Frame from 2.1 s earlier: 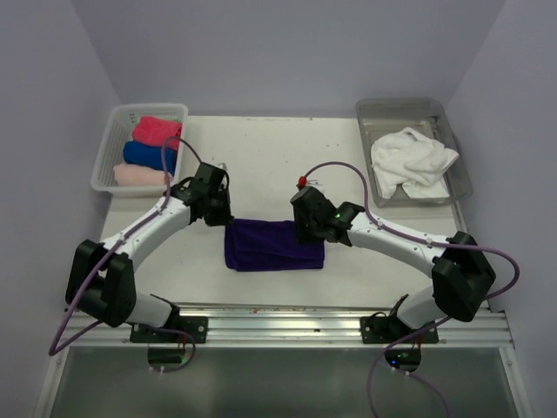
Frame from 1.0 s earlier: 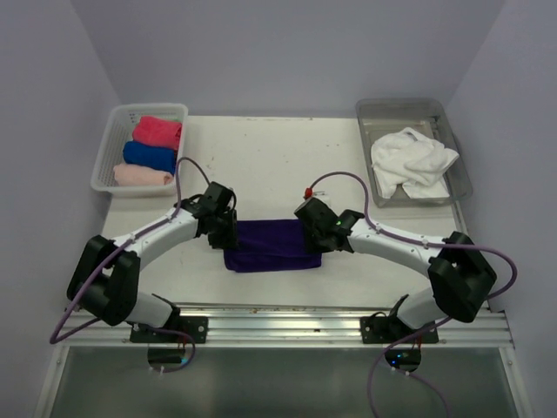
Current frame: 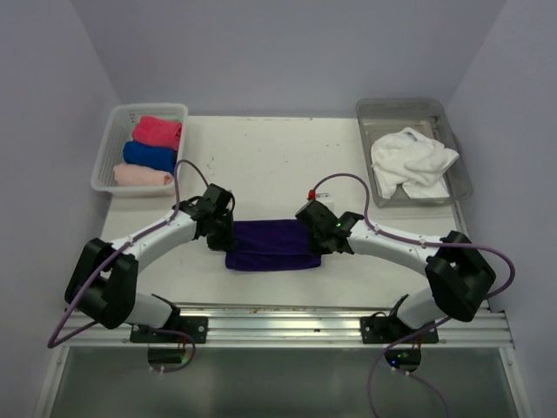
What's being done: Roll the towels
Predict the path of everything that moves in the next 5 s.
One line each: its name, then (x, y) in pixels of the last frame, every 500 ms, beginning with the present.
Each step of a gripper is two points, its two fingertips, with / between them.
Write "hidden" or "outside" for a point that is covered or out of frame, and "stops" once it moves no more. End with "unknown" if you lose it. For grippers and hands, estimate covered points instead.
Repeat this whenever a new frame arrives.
purple towel: (272, 246) (272, 246) (273, 246) (272, 247) (269, 249) (271, 248) (281, 241) stops
robot's left gripper: (234, 250)/(235, 250) (233, 250)/(237, 249) (233, 248)/(233, 248) (231, 259)/(231, 259) (220, 253)/(230, 252) (233, 268)/(233, 268) (251, 228)/(251, 228) (251, 200)/(251, 200) (249, 228)/(249, 228) (252, 216)/(254, 216) (241, 248)/(253, 249)
robot's right gripper: (316, 248)/(316, 248) (316, 248)/(316, 248) (317, 248)/(317, 248) (317, 247)/(323, 246) (318, 243)/(323, 242) (306, 228)/(306, 228) (316, 255)/(316, 255) (299, 242)/(299, 242) (310, 254)/(310, 254) (312, 264)/(312, 264) (306, 260)/(318, 260)

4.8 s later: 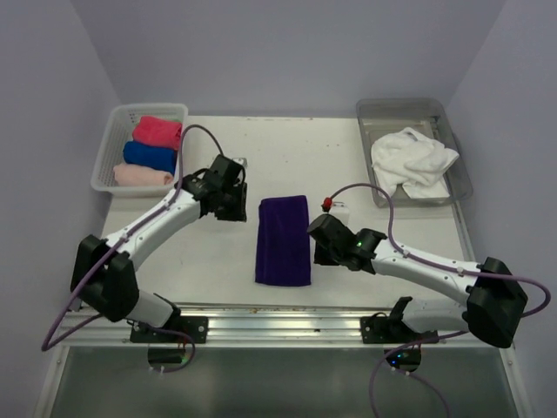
robot's left gripper: (238, 220)/(246, 220) (247, 274)/(260, 274) (252, 282)/(262, 281) (257, 283)/(258, 283) (258, 283)/(258, 283) (260, 274)/(260, 274) (262, 255)/(262, 255) (259, 253)/(259, 253) (254, 240)/(259, 239) (270, 246)/(272, 246) (270, 247)/(271, 247)
robot's right gripper: (315, 256)/(321, 256) (304, 273)/(315, 273) (303, 278)/(311, 278) (304, 281)/(312, 281) (304, 283)/(306, 283) (305, 272)/(305, 272) (308, 254)/(308, 254) (309, 246)/(309, 246) (304, 239)/(308, 239) (307, 239)/(308, 239) (297, 249)/(298, 249)

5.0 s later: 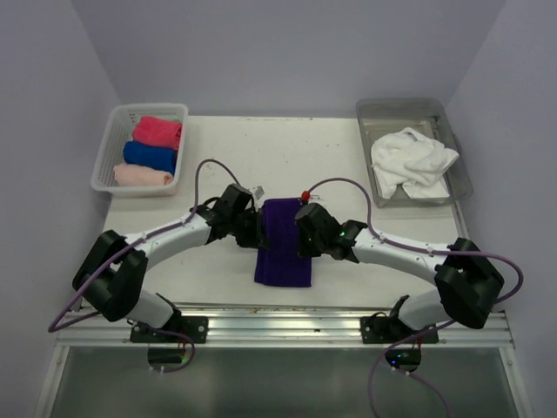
purple towel: (285, 242) (285, 242) (285, 242) (286, 240) (286, 233) (286, 232) (286, 232) (288, 232) stops
robot's left gripper: (269, 247)/(270, 247) (249, 282)/(261, 282) (257, 282)/(263, 282) (264, 274)/(264, 274) (267, 252)/(267, 252) (263, 244)/(265, 244) (259, 239)/(260, 239) (276, 248)/(276, 248) (277, 244)/(277, 244) (272, 238)/(273, 238) (275, 234)/(275, 234)
robot's right gripper: (296, 251)/(297, 251) (300, 276)/(310, 275) (301, 280)/(307, 280) (307, 275)/(307, 275) (306, 252)/(306, 252) (305, 241)/(306, 241) (306, 241)/(306, 241) (302, 238)/(307, 237) (299, 237)/(304, 236) (293, 228)/(297, 227) (294, 220)/(298, 219)

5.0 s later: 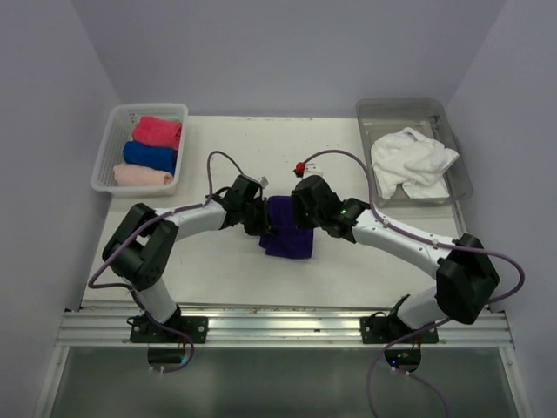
purple towel: (289, 227) (291, 231) (294, 239) (298, 237) (298, 237) (297, 239) (291, 244) (287, 247) (288, 250) stops
robot's left gripper: (275, 234)/(275, 234) (274, 230)/(274, 230) (276, 229)/(276, 229) (276, 229)/(276, 229) (276, 230)/(276, 230) (274, 229)/(276, 229) (248, 212)/(265, 209) (243, 247)/(263, 242) (261, 251)/(267, 250) (261, 254)/(261, 254) (258, 253)/(258, 253)
robot's right gripper: (293, 219)/(298, 218) (295, 233)/(299, 232) (289, 252)/(293, 252) (266, 255)/(280, 245) (272, 267)/(283, 255) (284, 257)/(284, 257) (277, 264)/(277, 264) (274, 266)/(274, 266) (274, 268)/(274, 268) (263, 259)/(278, 247) (261, 278)/(273, 262)

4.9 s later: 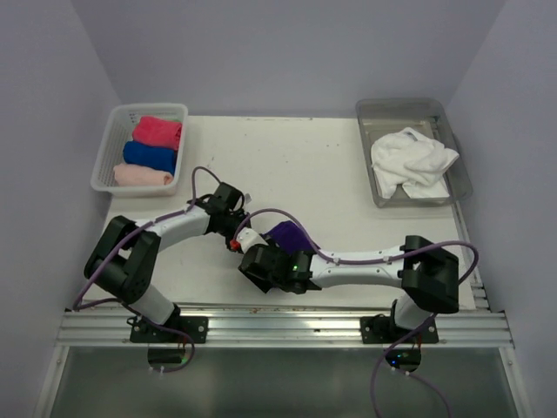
robot's left gripper: (258, 254)/(258, 253) (257, 252)/(258, 252) (240, 240)/(260, 233) (244, 256)/(263, 248) (258, 256)/(269, 252) (259, 253)/(265, 251) (256, 255)/(262, 253) (253, 256)/(263, 252) (244, 242)/(267, 235) (251, 250)/(273, 243) (262, 252)/(274, 248)
robot's right gripper: (261, 275)/(274, 259) (267, 274)/(269, 271) (274, 264)/(274, 264) (270, 264)/(270, 264) (269, 264)/(269, 264) (267, 252)/(278, 251) (250, 279)/(260, 268) (264, 276)/(272, 266) (277, 266)/(277, 266) (278, 264)/(278, 264) (274, 268)/(279, 267)

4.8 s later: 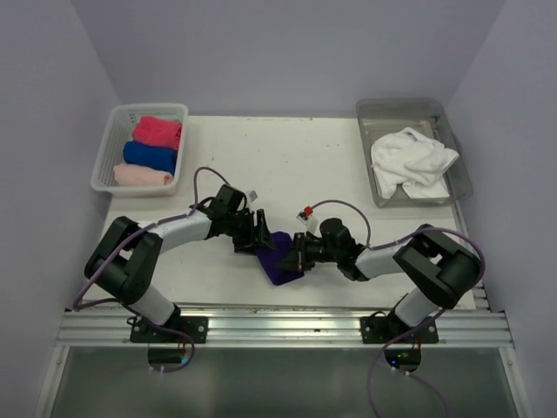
robot's left gripper: (260, 253)/(275, 248) (261, 253)/(273, 249) (260, 254)/(272, 250) (256, 246)/(275, 240) (258, 254)/(276, 247) (264, 253)/(273, 249) (263, 251)/(271, 248) (257, 252)/(275, 245) (261, 254)/(278, 247) (264, 260)/(282, 253) (273, 258)/(277, 256)
robot's right gripper: (275, 268)/(275, 268) (266, 257)/(280, 251) (264, 276)/(276, 265) (287, 258)/(288, 258) (279, 264)/(279, 264) (270, 263)/(285, 258) (257, 278)/(271, 263) (281, 263)/(282, 262) (281, 262)/(282, 261) (275, 264)/(277, 263) (268, 269)/(285, 260)

